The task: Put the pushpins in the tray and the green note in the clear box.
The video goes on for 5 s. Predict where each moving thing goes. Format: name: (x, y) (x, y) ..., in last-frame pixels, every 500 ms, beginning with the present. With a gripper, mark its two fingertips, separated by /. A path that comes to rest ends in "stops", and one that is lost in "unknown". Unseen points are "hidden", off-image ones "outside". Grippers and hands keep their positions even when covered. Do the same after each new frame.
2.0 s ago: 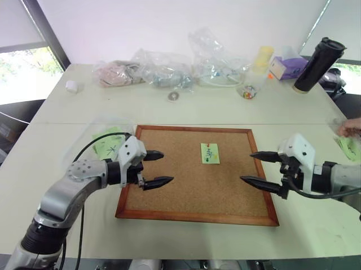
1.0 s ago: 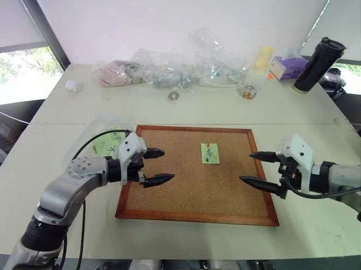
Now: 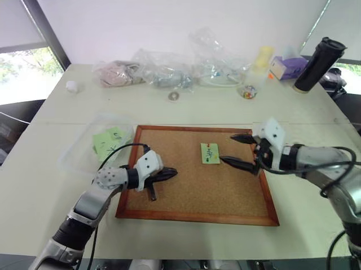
right gripper: (219, 157)/(230, 137) (202, 147)/(214, 134) (206, 147)/(214, 141) (227, 126)/(231, 123) (252, 123)/(255, 121) (272, 141)/(275, 139) (292, 160)/(295, 157) (291, 154)/(303, 155) (298, 146)/(321, 152) (303, 146)/(327, 148) (289, 163)/(307, 160)

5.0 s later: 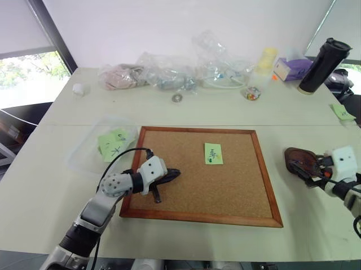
brown wooden tray: (302, 163) (302, 163) (299, 162) stops
right gripper: (289, 163)/(307, 160) (294, 161)/(320, 156) (290, 160)/(311, 163) (291, 149)/(313, 150) (263, 147)/(283, 139) (214, 161)/(227, 147) (217, 154)/(219, 151) (211, 161)/(222, 151) (217, 157)/(219, 155) (257, 146)/(259, 144) (289, 151)/(296, 149)

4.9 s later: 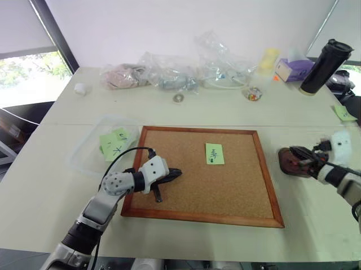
green pushpin: (212, 161) (212, 161) (212, 161) (212, 161) (212, 161) (212, 161) (214, 151) (214, 153) (213, 153) (211, 151) hidden
green note: (215, 154) (215, 154) (215, 154) (215, 154) (215, 154) (215, 154) (216, 145) (216, 146) (214, 144) (210, 142) (205, 143)
left gripper: (182, 173)/(181, 170) (182, 173)/(181, 170) (182, 173)/(181, 170) (182, 173)/(181, 170) (182, 173)/(181, 170) (182, 173)/(181, 170) (183, 173)/(182, 171) (188, 164)/(181, 154) (200, 147)/(188, 138) (209, 135)/(197, 131) (205, 135)/(197, 132)
right gripper: (289, 148)/(292, 147) (288, 159)/(308, 156) (273, 150)/(295, 144) (219, 160)/(236, 147) (206, 162)/(214, 154) (209, 160)/(212, 157) (211, 151)/(213, 148) (212, 153)/(214, 150) (211, 153)/(213, 150) (211, 148)/(213, 145) (220, 137)/(221, 134)

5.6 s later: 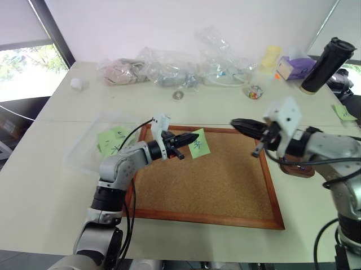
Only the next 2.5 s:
red pushpin: hidden (287, 165) (282, 165) (279, 165) hidden hidden
green note: (198, 143) (197, 145) (195, 148) (186, 148) (148, 139) (109, 129)
brown wooden tray: (296, 163) (293, 163) (289, 164) (287, 164) (284, 163) (281, 161)
stack of green notes: (342, 112) (342, 112) (342, 112) (342, 112) (338, 109) (335, 107)
left gripper: (199, 135)/(197, 134) (198, 137)/(196, 135) (197, 140)/(194, 139) (189, 140)/(186, 139) (153, 130)/(149, 128) (116, 120)/(113, 118)
right gripper: (230, 124)/(232, 120) (260, 135)/(270, 132) (273, 147)/(292, 144) (275, 152)/(299, 147) (247, 152)/(265, 138) (219, 151)/(232, 129)

